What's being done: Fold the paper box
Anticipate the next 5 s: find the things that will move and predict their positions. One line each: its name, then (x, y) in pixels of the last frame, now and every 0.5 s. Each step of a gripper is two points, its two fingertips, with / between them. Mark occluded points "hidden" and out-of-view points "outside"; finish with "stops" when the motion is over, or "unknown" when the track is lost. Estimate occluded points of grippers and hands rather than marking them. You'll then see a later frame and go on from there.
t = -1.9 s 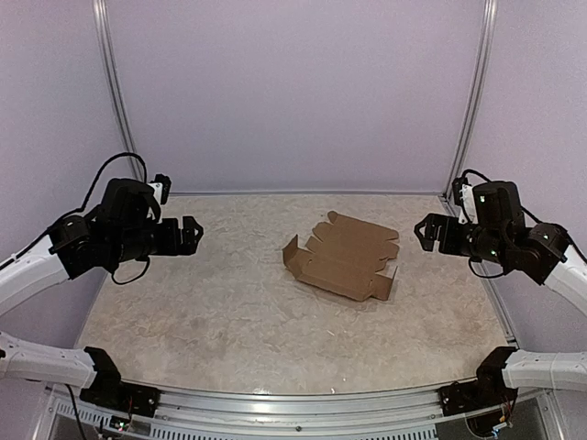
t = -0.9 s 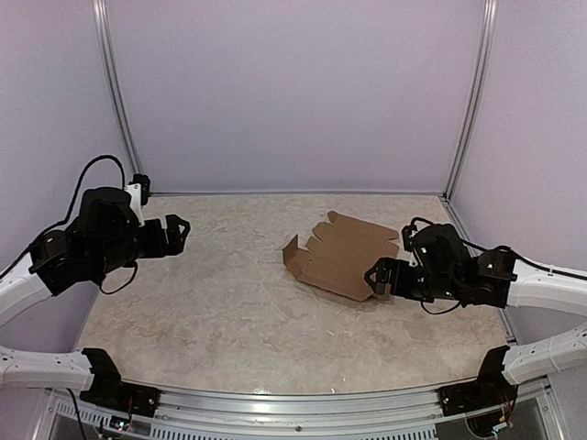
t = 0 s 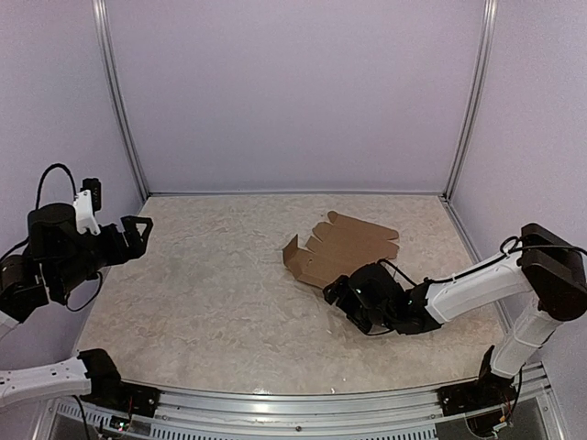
brown cardboard box blank: (343, 257) (343, 257) (343, 257) (344, 255) (323, 264) (269, 290) (247, 303) (253, 310) (258, 317) stops
robot's left gripper: (118, 230)/(152, 223) (111, 235)/(146, 229) (113, 237)/(149, 231) (114, 237)/(150, 232) (114, 235)/(150, 229) (119, 231)/(153, 227) (134, 234)/(169, 234) (150, 242)/(185, 243) (144, 248)/(178, 246) (142, 247)/(176, 244) (138, 247)/(172, 245)
robot's right gripper: (325, 290)/(349, 311) (330, 284)/(348, 305) (342, 285)/(353, 301) (356, 293)/(358, 296) (349, 299)/(349, 299) (314, 309)/(314, 309) (304, 294)/(304, 294) (308, 284)/(315, 279) (322, 295)/(340, 285) (317, 327)/(338, 328) (302, 329)/(315, 333)

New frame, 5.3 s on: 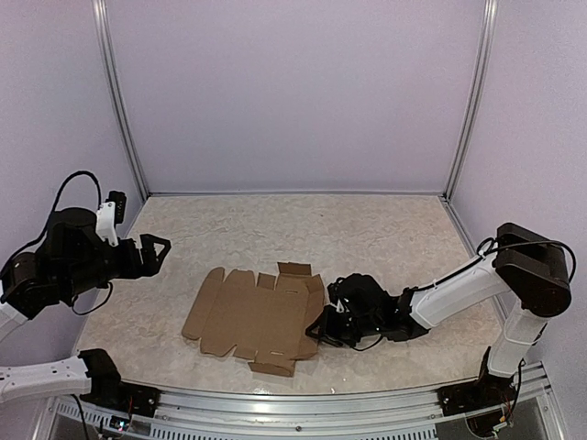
brown cardboard box blank: (258, 317) (256, 313) (264, 297) (286, 309) (308, 319) (312, 326) (310, 331) (300, 328) (294, 327) (291, 324) (283, 319)
robot's left gripper: (136, 247)/(170, 244) (128, 245)/(163, 243) (128, 244)/(165, 245) (142, 235)/(179, 238) (176, 250)/(210, 251) (206, 263)/(234, 263) (212, 265)/(238, 264) (217, 267)/(239, 266) (231, 260)/(236, 260) (244, 264)/(244, 264) (250, 267)/(250, 267)
robot's right gripper: (307, 333)/(310, 334) (309, 325)/(309, 325) (317, 284)/(317, 284) (320, 268)/(321, 268) (328, 271)/(328, 271) (327, 282)/(327, 281) (324, 280)/(324, 280) (313, 280)/(313, 279) (311, 280)/(311, 280) (308, 280)/(308, 280) (307, 273)/(307, 273)

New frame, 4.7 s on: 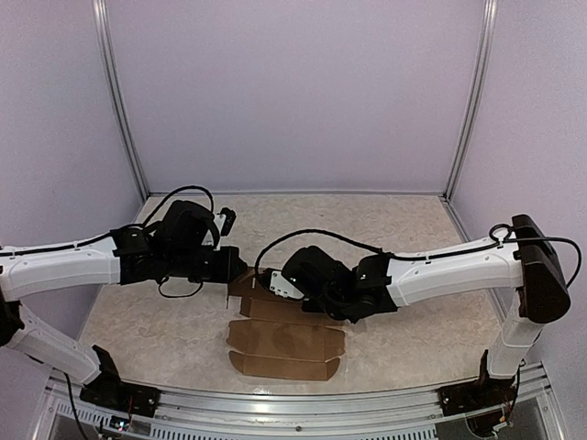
brown cardboard box blank: (289, 322) (280, 317) (274, 314) (278, 315) (265, 313) (262, 315) (255, 313) (254, 306) (256, 304) (262, 303) (276, 316)
robot's left gripper: (245, 268)/(246, 268) (255, 271)/(256, 271) (258, 262)/(258, 262) (240, 256)/(240, 256) (218, 263)/(219, 263) (212, 268)/(212, 268) (219, 278)/(220, 278) (228, 283)/(228, 283) (231, 287)/(231, 287) (226, 281)/(226, 281) (208, 256)/(210, 256)
robot's right gripper: (309, 276)/(309, 276) (306, 270)/(306, 270) (307, 274)/(307, 274) (311, 277)/(311, 277) (304, 280)/(304, 280) (304, 286)/(305, 286) (299, 284)/(299, 284) (297, 283)/(297, 282) (299, 282)/(299, 282) (306, 277)/(306, 277) (312, 279)/(312, 279)

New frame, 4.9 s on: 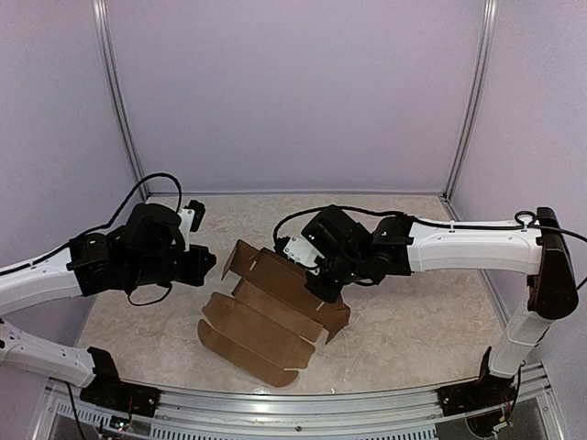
brown cardboard box blank: (273, 313) (284, 326) (281, 333) (278, 333) (277, 326) (277, 319) (277, 318) (280, 323) (285, 330) (289, 328) (288, 321)
robot's left gripper: (213, 260)/(215, 261) (188, 241)/(199, 242) (201, 253)/(217, 254) (209, 264)/(220, 266) (219, 273)/(227, 278) (224, 279)/(233, 283) (225, 282)/(236, 286) (205, 276)/(224, 279) (205, 275)/(224, 276) (208, 277)/(225, 276) (210, 282)/(225, 282)

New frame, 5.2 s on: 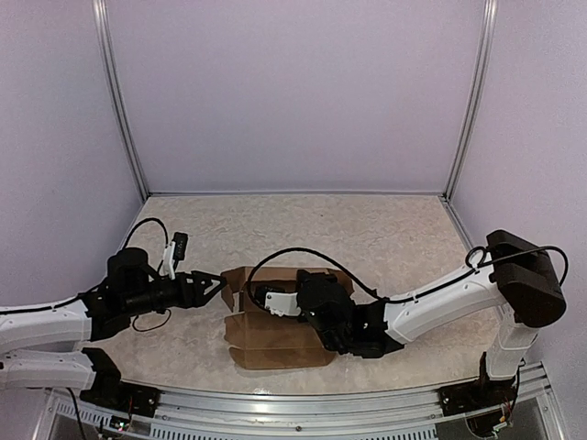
brown cardboard box blank: (285, 316) (287, 321) (291, 328) (291, 328) (290, 328) (290, 329) (291, 334) (290, 334) (289, 335) stops
robot's left gripper: (210, 280)/(225, 280) (214, 279)/(226, 278) (219, 285)/(230, 285) (219, 292)/(227, 291) (214, 291)/(214, 290) (222, 296)/(222, 296) (230, 301)/(230, 301) (226, 301)/(226, 301) (223, 303)/(224, 303) (213, 304)/(219, 304) (207, 309)/(215, 309)
robot's right gripper: (300, 274)/(300, 274) (299, 283)/(299, 282) (298, 290)/(298, 290) stops

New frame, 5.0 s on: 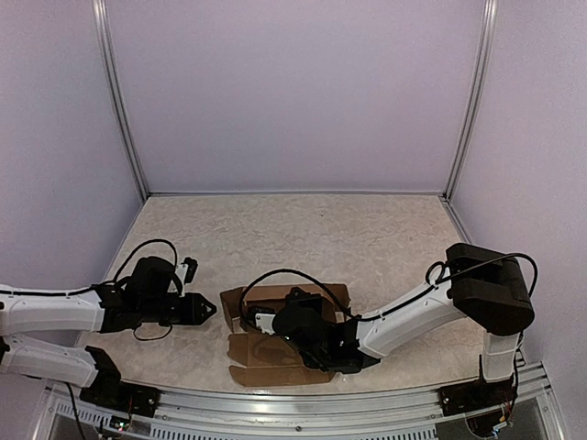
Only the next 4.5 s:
brown cardboard box blank: (285, 333) (285, 333) (285, 332) (285, 334) (285, 334) (285, 334) (286, 334) (288, 337) (290, 340) (292, 344)
robot's left gripper: (207, 309)/(215, 309) (216, 310)/(224, 311) (221, 309)/(229, 310) (225, 308)/(233, 310) (217, 298)/(225, 300) (205, 288)/(208, 288) (218, 300)/(219, 300) (225, 304)/(226, 304) (227, 305)/(229, 305) (230, 313)/(235, 314)

